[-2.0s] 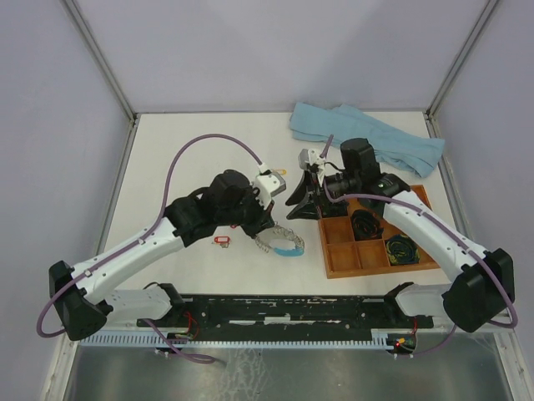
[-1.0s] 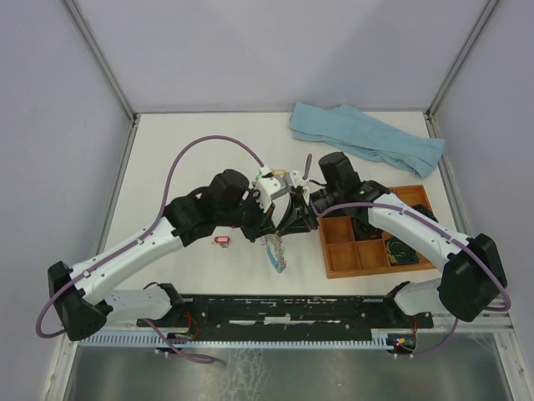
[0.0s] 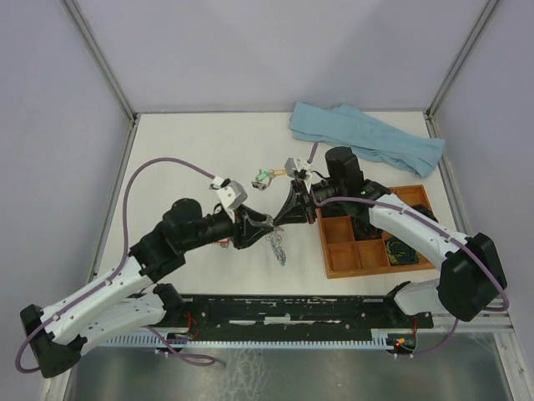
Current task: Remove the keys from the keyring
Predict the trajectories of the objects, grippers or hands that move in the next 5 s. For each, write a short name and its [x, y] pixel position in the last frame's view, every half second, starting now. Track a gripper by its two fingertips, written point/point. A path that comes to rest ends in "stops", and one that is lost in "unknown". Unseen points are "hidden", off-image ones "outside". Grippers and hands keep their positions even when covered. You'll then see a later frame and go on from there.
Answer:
large metal keyring with blue handle: [276, 242] [273, 231] [276, 232] [276, 233] [274, 233] [275, 235] [277, 237] [278, 238] [277, 241] [272, 251] [270, 252]
robot's left gripper: [267, 217]/[273, 227] [252, 216]/[256, 221] [261, 213]/[264, 219] [264, 214]/[267, 217] [265, 213]/[267, 215] [270, 212]/[270, 212] [271, 216]/[271, 216] [274, 217]/[274, 217] [273, 225]/[273, 225] [271, 234]/[271, 234] [271, 232]/[271, 232]
robot's right gripper: [274, 223]/[274, 223] [271, 216]/[271, 216] [270, 215]/[270, 215] [270, 215]/[270, 215] [271, 215]/[271, 215] [271, 216]/[271, 216] [272, 218]/[272, 218] [280, 224]/[278, 215] [291, 222]/[289, 207] [282, 229]/[279, 218] [275, 237]/[272, 228]

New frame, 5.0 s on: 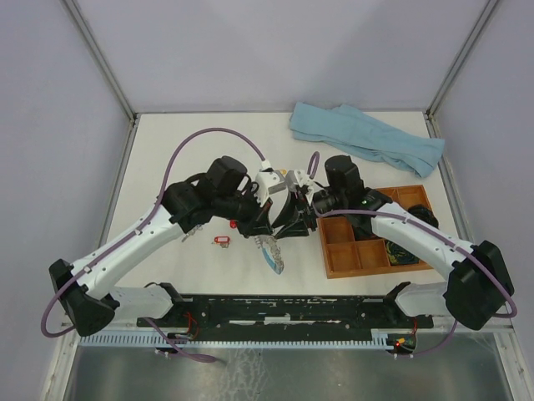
large metal keyring with blue handle: [270, 251] [271, 253] [269, 253] [269, 252] [270, 251] [270, 247] [270, 237] [268, 226] [266, 218] stops
robot's left gripper: [272, 232]/[272, 232] [272, 234]/[272, 234] [273, 233]/[273, 233] [272, 232]/[272, 232] [273, 230]/[273, 230] [273, 228]/[275, 233] [244, 205]/[253, 217] [249, 203]/[254, 210] [257, 196]/[261, 200] [264, 195]/[266, 199] [266, 194]/[267, 198]
robot's right gripper: [275, 236]/[272, 227] [274, 238]/[273, 233] [273, 236]/[272, 234] [274, 235]/[273, 232] [272, 231]/[272, 230] [272, 231]/[272, 231] [268, 220]/[268, 220] [266, 202]/[266, 202] [267, 197]/[267, 197] stops

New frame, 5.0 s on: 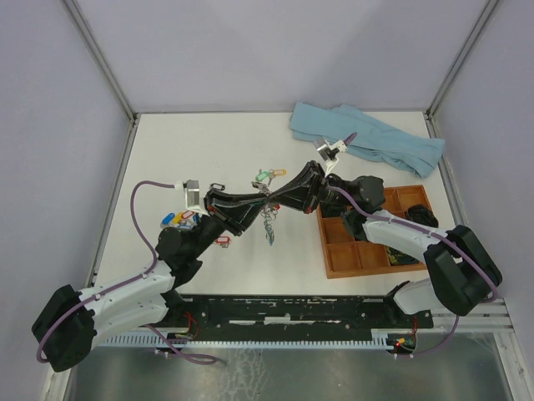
large metal keyring with blue handle: [270, 217] [270, 217] [270, 217] [268, 220] [272, 223] [273, 232] [279, 233] [276, 227] [273, 221] stops
robot's left gripper: [266, 194]/[267, 198] [267, 194]/[268, 195] [268, 193]/[269, 194] [270, 193]/[270, 193] [274, 197]/[274, 197] [275, 207]/[275, 207] [276, 209]/[276, 209] [272, 205]/[273, 207] [251, 207]/[256, 216] [262, 198]/[264, 203] [269, 198]/[270, 202]
robot's right gripper: [268, 196]/[268, 196] [268, 196]/[268, 196] [268, 196]/[268, 196] [269, 196]/[269, 196] [271, 205]/[270, 198] [275, 208]/[275, 208] [276, 213]/[275, 210] [274, 210]/[274, 210] [273, 203]/[273, 203] stops

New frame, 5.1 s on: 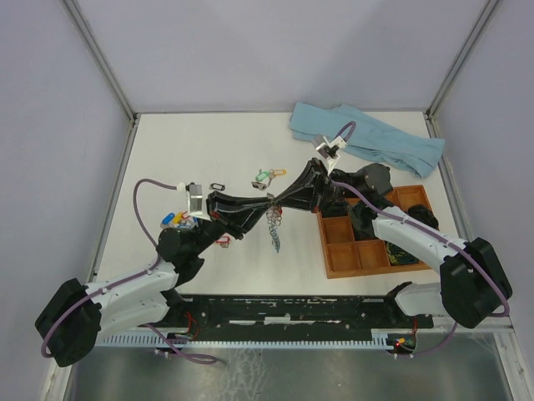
large metal keyring with blue handle: [275, 223] [276, 221] [272, 227] [270, 232] [271, 228] [273, 227] [271, 227] [271, 232] [263, 234] [269, 231] [273, 229]
robot's left gripper: [269, 199]/[270, 202] [273, 200]/[273, 200] [270, 207]/[270, 207] [272, 219]/[272, 219] [271, 208]/[271, 208] [269, 206]/[269, 206] [272, 207]/[272, 207] [270, 210]/[270, 210] stops
robot's right gripper: [273, 200]/[273, 200] [274, 200]/[274, 200] [280, 208]/[276, 195] [301, 220]/[295, 198] [295, 235]/[289, 215] [282, 226]/[278, 207] [275, 224]/[273, 217] [277, 221]/[277, 221] [282, 227]/[282, 227] [282, 228]/[281, 227] [282, 233]/[279, 220]

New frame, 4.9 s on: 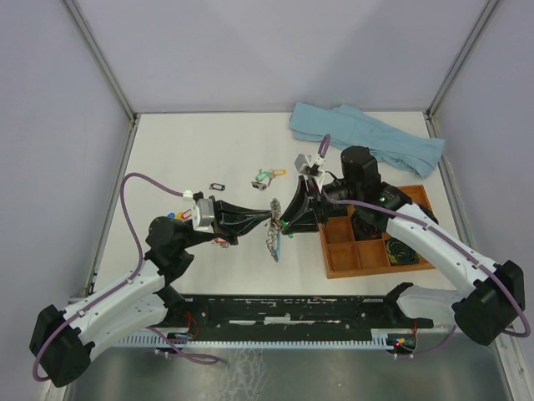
robot's right gripper: [282, 231]/[279, 222] [289, 234]/[284, 216] [288, 232]/[284, 219] [280, 233]/[276, 219] [274, 225]/[273, 216] [274, 219]/[274, 219] [282, 214]/[282, 214] [286, 213]/[286, 213] stops

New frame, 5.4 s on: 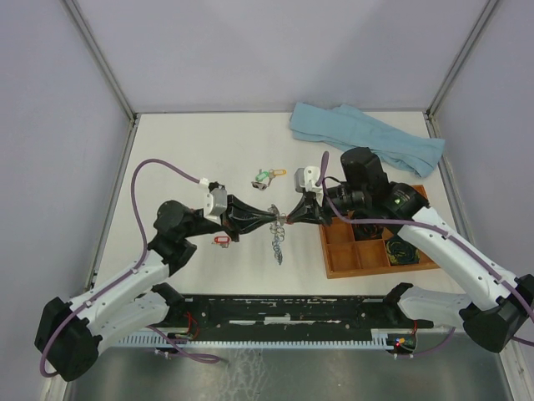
large metal keyring with blue handle: [277, 234] [275, 239] [274, 243] [278, 243] [281, 235] [275, 244] [273, 245] [272, 245] [279, 245] [290, 246] [305, 244]
robot's left gripper: [276, 216]/[276, 216] [276, 217]/[276, 217] [278, 218]/[278, 218] [280, 218]/[280, 218] [279, 218]/[279, 218] [276, 220]/[276, 220] [277, 219]/[277, 219] [278, 219]/[278, 219] [274, 219]/[274, 223] [271, 219]/[274, 231] [277, 214]/[282, 229]
robot's right gripper: [288, 217]/[288, 217] [288, 220]/[288, 220] [286, 225]/[286, 225] [284, 227]/[284, 227] [290, 228]/[289, 218] [292, 228]/[289, 214] [283, 228]/[281, 216] [279, 224]/[279, 224] [284, 226]/[284, 226] [293, 229]/[293, 229] [308, 225]/[308, 225]

